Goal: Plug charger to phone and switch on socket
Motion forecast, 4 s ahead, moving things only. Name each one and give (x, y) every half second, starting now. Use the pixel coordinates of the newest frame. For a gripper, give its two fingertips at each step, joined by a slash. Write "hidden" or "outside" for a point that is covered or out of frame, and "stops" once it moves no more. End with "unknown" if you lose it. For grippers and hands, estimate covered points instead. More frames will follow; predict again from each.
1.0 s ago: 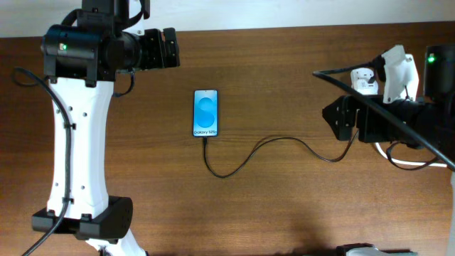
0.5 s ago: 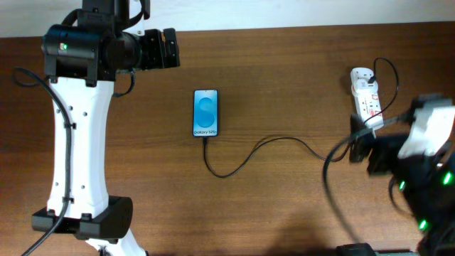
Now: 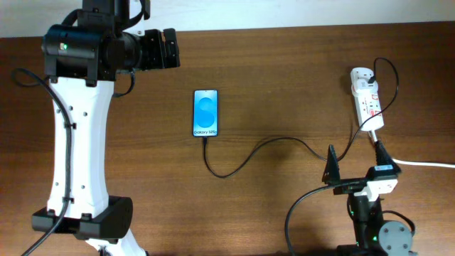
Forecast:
robot's left gripper: (135, 59)/(176, 53) (135, 59)/(176, 53) (135, 59)/(176, 53) (133, 101)/(174, 95) (118, 211)/(157, 200) (115, 192)/(154, 184) (107, 147)/(150, 149) (117, 161)/(156, 165) (117, 161)/(156, 165)
robot's right gripper: (332, 145)/(375, 142) (319, 155)/(357, 151) stops

